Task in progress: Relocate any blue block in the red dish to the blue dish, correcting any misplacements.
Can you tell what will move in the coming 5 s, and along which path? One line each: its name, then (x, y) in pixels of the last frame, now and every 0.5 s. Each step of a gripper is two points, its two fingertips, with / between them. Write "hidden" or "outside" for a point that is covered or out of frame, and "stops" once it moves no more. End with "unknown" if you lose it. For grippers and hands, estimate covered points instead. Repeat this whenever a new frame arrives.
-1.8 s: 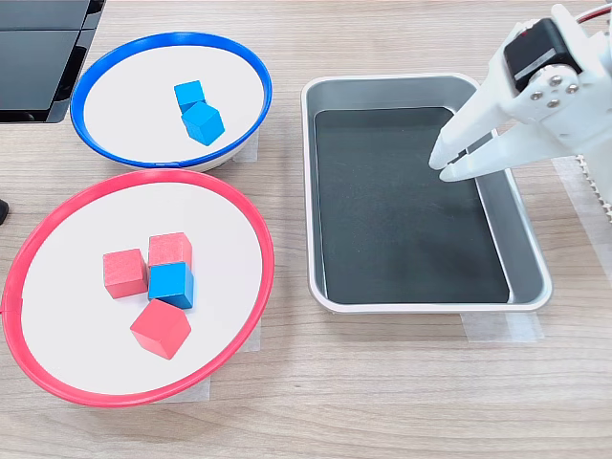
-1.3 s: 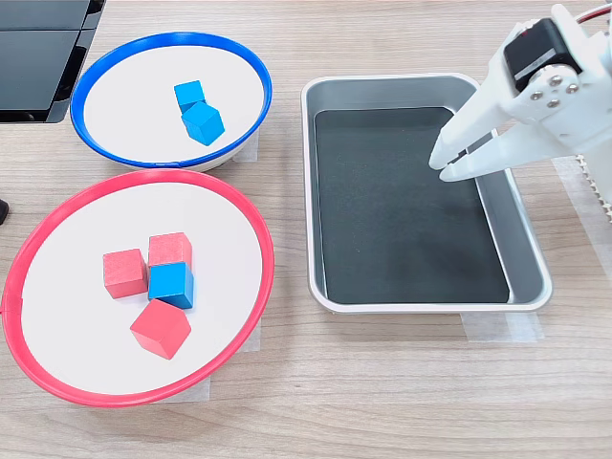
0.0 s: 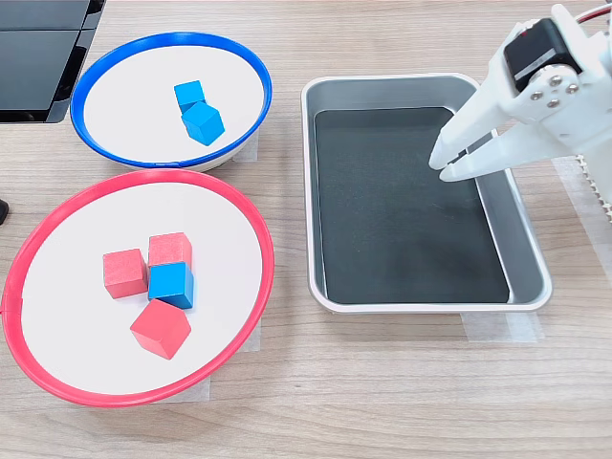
blue block: (171, 285) (171, 285) (171, 285) (171, 285) (175, 285) (179, 286) (180, 283) (181, 282) (178, 280) (123, 241) (108, 96)
red block: (125, 273) (125, 273) (125, 273) (125, 273) (125, 273) (125, 273) (126, 271) (128, 259) stops
red block: (161, 329) (161, 329) (161, 329) (161, 329) (161, 329) (162, 329) (163, 329) (162, 329) (161, 328) (163, 318) (164, 314)
gripper: (422, 197)/(422, 196) (411, 195)/(412, 195) (299, 140)/(299, 139) (189, 279)/(192, 273) (189, 302)/(200, 271) (199, 319)/(208, 287) (202, 320)/(211, 291) (201, 312)/(203, 304) (202, 322)/(203, 321) (152, 325)/(152, 323) (101, 138)/(102, 137)

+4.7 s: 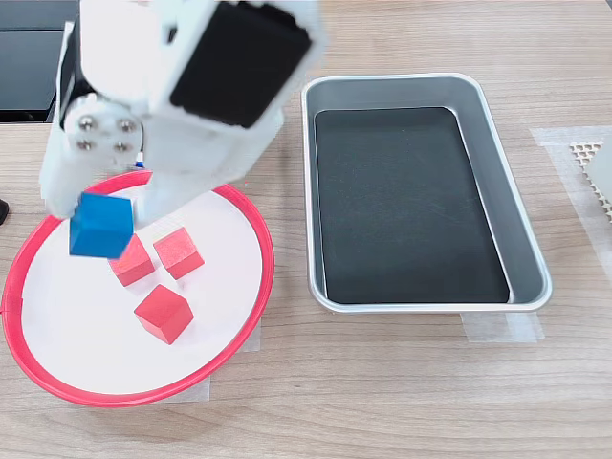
blue block: (101, 226) (120, 52) (158, 61) (149, 109) (166, 117) stops
blue block: hidden (203, 123) (203, 123) (205, 122) (215, 114) stops
gripper: (113, 276)/(114, 275) (125, 81)/(126, 80) (149, 108)/(150, 107) (152, 145)/(153, 144) (183, 157)/(194, 146) (96, 78)/(96, 78) (298, 66)/(298, 66) (406, 162)/(406, 162) (431, 189)/(431, 189) (435, 199)/(435, 199) (435, 200)/(435, 199)

